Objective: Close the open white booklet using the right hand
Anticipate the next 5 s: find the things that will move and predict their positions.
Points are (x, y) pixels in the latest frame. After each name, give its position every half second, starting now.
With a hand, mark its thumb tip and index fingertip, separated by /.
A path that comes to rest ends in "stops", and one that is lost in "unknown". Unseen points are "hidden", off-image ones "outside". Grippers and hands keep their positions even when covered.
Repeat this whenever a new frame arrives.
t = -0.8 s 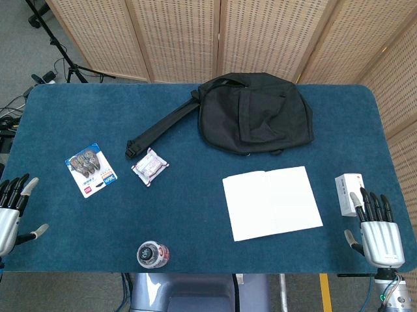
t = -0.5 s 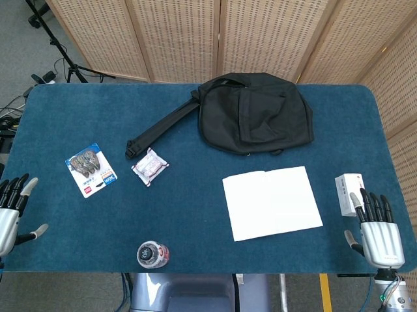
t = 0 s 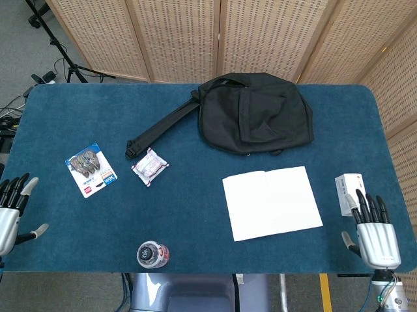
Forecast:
right robot hand: (343, 233)/(347, 195) (319, 239)/(321, 202) (296, 245)/(294, 209) (287, 246)/(283, 210) (281, 245)/(278, 209) (277, 244)/(274, 208) (271, 243)/(267, 208) (264, 242)/(260, 207) (259, 241)/(254, 207) (258, 239)/(253, 204) (260, 236)/(256, 203)

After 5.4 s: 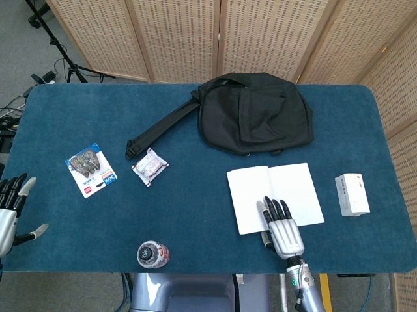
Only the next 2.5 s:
white booklet with yellow spine: (276, 198) (282, 193) (289, 191) (295, 191) stops
right robot hand: (263, 233)/(259, 201) (268, 226)/(267, 196) (280, 218)/(283, 189) (296, 212)/(306, 181) (313, 211)/(327, 177) (325, 219)/(328, 184)

